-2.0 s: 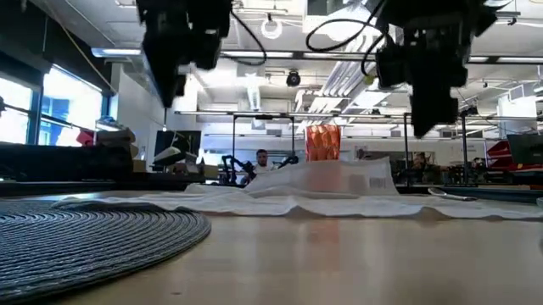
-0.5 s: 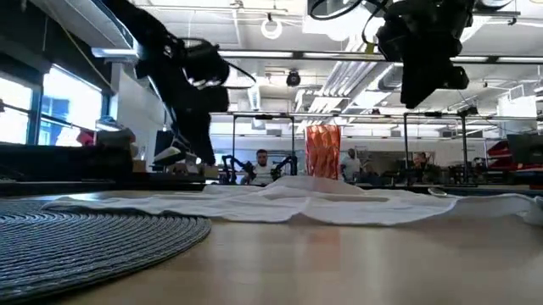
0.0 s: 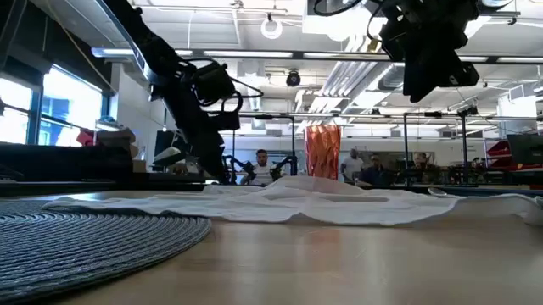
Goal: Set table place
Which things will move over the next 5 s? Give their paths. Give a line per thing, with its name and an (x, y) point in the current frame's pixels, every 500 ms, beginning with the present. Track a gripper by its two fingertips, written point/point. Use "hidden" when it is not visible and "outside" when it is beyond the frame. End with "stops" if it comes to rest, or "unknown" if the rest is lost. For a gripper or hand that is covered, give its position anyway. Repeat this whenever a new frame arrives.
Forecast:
white cloth napkin: (307, 202) (307, 202) (299, 201) (299, 201) (299, 201) (299, 201) (299, 201) (295, 197) (289, 190) (284, 185) (284, 186)
left gripper: (227, 183)/(206, 175) (223, 186)/(220, 183) (204, 186)/(195, 183) (209, 187)/(191, 182) (212, 188)/(195, 183) (209, 188)/(196, 184) (207, 188)/(201, 186) (209, 170)/(206, 169) (212, 141)/(209, 139) (213, 118)/(209, 116) (207, 121)/(204, 120)
right gripper: (413, 103)/(406, 94) (417, 103)/(408, 95) (410, 107)/(401, 100) (409, 112)/(402, 106) (402, 121)/(397, 116) (405, 122)/(400, 117) (404, 122)/(399, 117) (405, 136)/(399, 131) (407, 159)/(399, 154) (409, 180)/(398, 175) (405, 189)/(396, 185)

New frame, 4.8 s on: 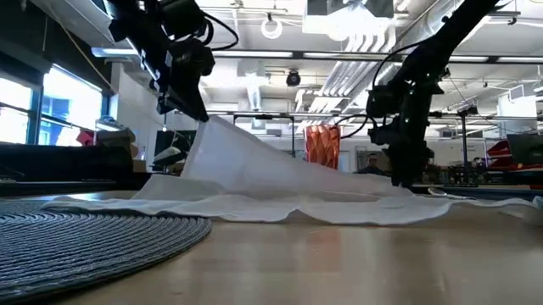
white cloth napkin: (284, 186) (284, 186) (284, 186) (293, 175) (302, 165) (308, 165) (310, 179) (310, 197) (307, 202) (312, 201) (302, 201)
left gripper: (207, 121)/(204, 119) (207, 122)/(204, 120) (204, 123)/(201, 121) (186, 110)/(182, 108) (167, 97)/(163, 95) (139, 98)/(139, 95) (103, 117)/(108, 114) (76, 124)/(109, 119) (119, 140)/(129, 130) (182, 198)/(165, 188) (197, 153)/(168, 147)
right gripper: (407, 191)/(395, 186) (402, 186)/(397, 184) (405, 195)/(401, 192) (430, 159)/(427, 156) (456, 124)/(452, 121) (495, 111)/(491, 108) (535, 144)/(529, 139) (541, 175)/(514, 151) (478, 125)/(469, 117) (423, 149)/(411, 139) (422, 170)/(415, 162)

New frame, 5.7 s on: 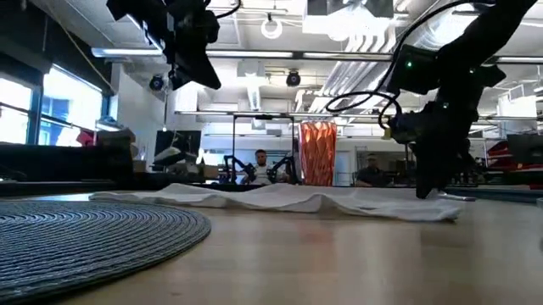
white cloth napkin: (288, 201) (322, 180) (317, 180) (316, 179) (315, 179) (313, 179) (313, 178) (310, 177) (308, 175) (307, 176) (300, 177)
left gripper: (218, 89)/(173, 90) (266, 70)/(216, 84) (305, 98)/(256, 109) (326, 97)/(303, 105) (332, 104)/(326, 106) (319, 119)/(315, 119) (316, 117)/(312, 117) (313, 107)/(309, 108) (311, 99)/(307, 100) (310, 99)/(306, 99) (296, 106)/(292, 106)
right gripper: (422, 199)/(419, 195) (343, 102)/(346, 98) (334, 99)/(338, 95) (332, 94)/(337, 91) (335, 96)/(340, 91) (357, 118)/(362, 111) (370, 164)/(375, 156) (364, 155)/(368, 150) (359, 148)/(364, 144) (367, 156)/(372, 150) (388, 189)/(393, 179)

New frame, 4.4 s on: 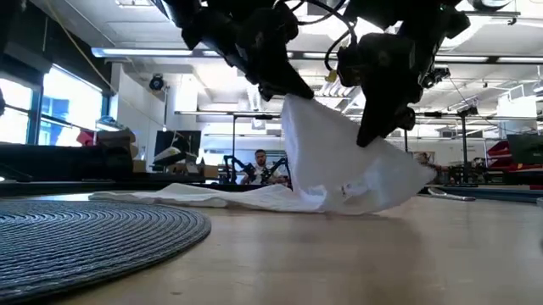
white cloth napkin: (308, 175) (301, 179) (293, 172) (253, 103) (268, 69) (240, 99) (220, 73) (183, 119) (166, 150) (176, 170) (187, 189)
left gripper: (313, 97)/(309, 97) (298, 108)/(294, 108) (288, 94)/(284, 94) outside outside (208, 13)/(204, 11) outside (115, 28)/(120, 25) (117, 72)/(119, 70) (140, 107)/(134, 106) (163, 141)/(149, 143)
right gripper: (361, 147)/(366, 142) (391, 193)/(396, 182) (376, 171)/(380, 167) (320, 25)/(324, 21) outside (264, 15)/(268, 13) outside (253, 42)/(258, 39) (252, 97)/(257, 93) (260, 127)/(265, 122) (269, 156)/(273, 150)

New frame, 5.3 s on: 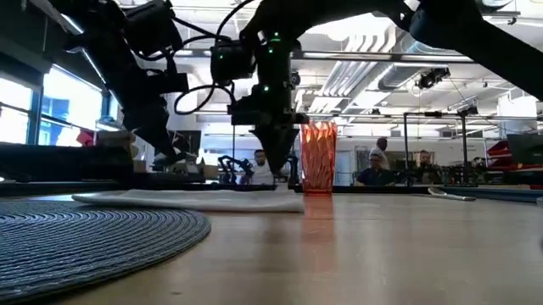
white cloth napkin: (193, 201) (193, 201) (194, 201) (195, 201) (219, 193) (237, 171) (240, 160) (242, 161) (209, 155) (188, 167) (193, 149)
left gripper: (176, 162)/(158, 164) (146, 178)/(147, 177) (128, 190)/(139, 186) (129, 195)/(137, 192) (125, 189)/(139, 180) (154, 158)/(168, 158) (191, 149)/(186, 159) (197, 167)/(190, 169) (163, 143)/(164, 140) (133, 142)/(138, 139) (146, 125)/(149, 122)
right gripper: (274, 174)/(277, 168) (279, 159)/(279, 151) (282, 161)/(280, 153) (281, 189)/(284, 184) (278, 176)/(282, 172) (268, 129)/(272, 126) (266, 108)/(269, 105) (268, 108)/(271, 105) (255, 115)/(259, 112) (259, 149)/(262, 147) (250, 126)/(254, 124)

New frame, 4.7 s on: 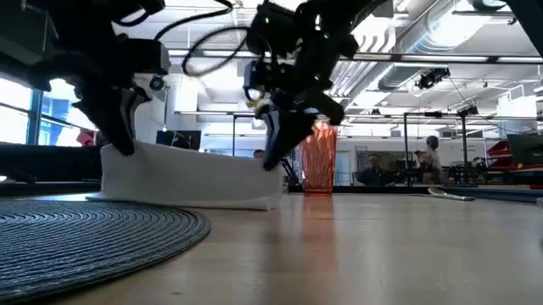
white cloth napkin: (188, 178) (191, 167) (174, 184) (157, 181) (164, 198) (156, 197) (132, 194) (93, 192) (76, 191) stops
round grey woven placemat: (59, 237) (59, 237) (59, 237) (59, 237) (59, 237) (60, 238) (62, 239) (62, 239) (62, 239) (81, 240) (174, 242)
left gripper: (127, 155)/(132, 152) (132, 154)/(136, 151) (115, 169)/(120, 165) (116, 129)/(125, 123) (146, 157)/(156, 151) (186, 194)/(191, 191) (155, 190)/(161, 189) (132, 162)/(140, 158) (134, 95)/(110, 94) (132, 89)/(110, 91) (131, 87)/(110, 90)
right gripper: (266, 169)/(271, 167) (259, 154)/(263, 151) (276, 175)/(279, 170) (287, 142)/(287, 133) (305, 127)/(301, 119) (321, 107)/(316, 98) (326, 96)/(321, 88) (295, 79)/(289, 66) (192, 119)/(183, 103) (179, 185)/(174, 176) (273, 208)/(269, 203)

